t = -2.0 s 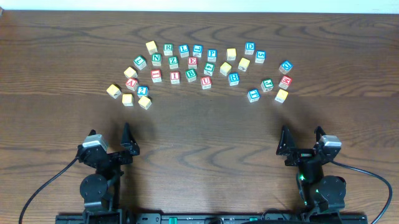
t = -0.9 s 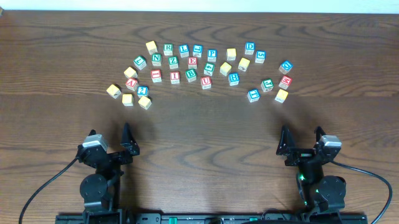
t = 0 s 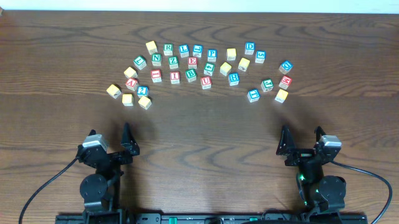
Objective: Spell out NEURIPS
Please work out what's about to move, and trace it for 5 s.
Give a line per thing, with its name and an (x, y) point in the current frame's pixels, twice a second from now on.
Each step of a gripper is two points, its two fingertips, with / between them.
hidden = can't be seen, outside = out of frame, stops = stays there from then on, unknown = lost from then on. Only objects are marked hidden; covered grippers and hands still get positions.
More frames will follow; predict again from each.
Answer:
robot's left gripper: (96, 131)/(126, 124) (96, 131)/(126, 124) (96, 131)/(126, 124) (96, 131)/(126, 124) (96, 131)/(126, 124) (96, 131)/(126, 124) (96, 131)/(126, 124) (99, 132)/(129, 125) (97, 116)/(129, 111) (100, 102)/(132, 96) (101, 92)/(133, 85)

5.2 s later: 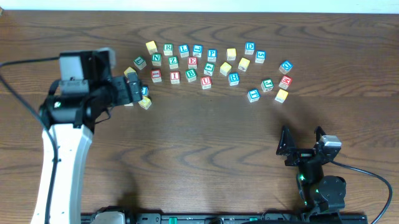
robot's left gripper: (110, 88)/(141, 82) (133, 82)/(164, 80) (133, 81)/(164, 79) (133, 82)/(164, 80) (133, 78)/(164, 77) (124, 74)/(156, 71) (111, 64)/(144, 59) (111, 64)/(144, 60) (113, 68)/(146, 63) (119, 68)/(150, 63) (121, 67)/(152, 62)
robot's right gripper: (285, 125)/(316, 127) (285, 125)/(316, 127) (285, 125)/(316, 127) (284, 126)/(315, 127) (280, 126)/(311, 124) (278, 87)/(311, 85) (257, 49)/(288, 47) (240, 50)/(267, 48) stops

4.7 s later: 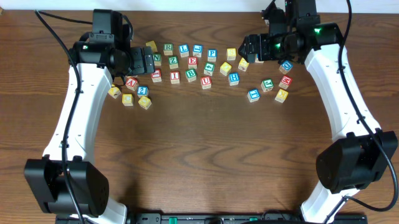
robot's left gripper: (120, 67)/(151, 62) (121, 66)/(152, 60) (121, 63)/(152, 58) (117, 44)/(149, 38) (120, 41)/(152, 36) (136, 54)/(166, 48) (154, 55)/(183, 49) (161, 59)/(189, 54) (157, 58)/(185, 53) (156, 53)/(184, 48) (164, 56)/(191, 53)
robot's right gripper: (240, 51)/(267, 49) (240, 51)/(268, 50) (240, 51)/(268, 50) (241, 51)/(268, 50) (241, 53)/(269, 52) (258, 57)/(289, 62) (264, 57)/(296, 62) stops

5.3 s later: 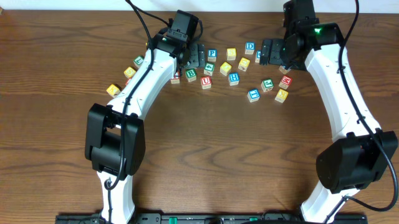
robot's left gripper: (170, 58)/(197, 56) (170, 59)/(197, 57) (163, 59)/(190, 56) (163, 60)/(190, 57) (162, 62)/(189, 60) (151, 67)/(179, 66) (130, 59)/(160, 55) (130, 61)/(160, 57) (131, 62)/(161, 58) (132, 62)/(162, 58) (134, 61)/(165, 58)
robot's right gripper: (264, 57)/(296, 62) (264, 57)/(296, 62) (264, 57)/(296, 62) (264, 57)/(296, 62) (264, 57)/(296, 62) (264, 58)/(295, 63) (253, 52)/(280, 57) (234, 59)/(259, 58) (231, 64)/(257, 63) stops

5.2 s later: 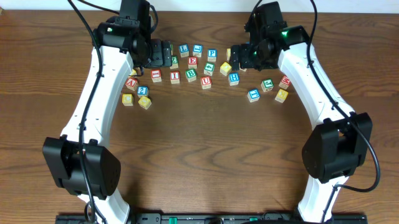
robot's left gripper: (136, 61)/(166, 57) (142, 58)/(172, 55) (153, 49)/(181, 46) (143, 48)/(168, 46) (145, 55)/(162, 54) (148, 50)/(164, 49) (150, 59)/(166, 58) (150, 57)/(162, 56) (151, 57)/(161, 57) (153, 58)/(160, 58) (145, 40)/(153, 40)

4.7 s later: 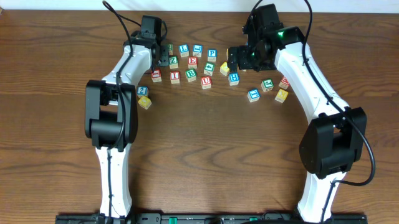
robot's left gripper: (152, 58)/(159, 57) (138, 37)/(147, 36) (158, 83)/(167, 83) (164, 100)/(172, 100) (167, 106)/(174, 105) (171, 112)/(178, 112) (171, 109)/(179, 109) (170, 108)/(177, 108) stops

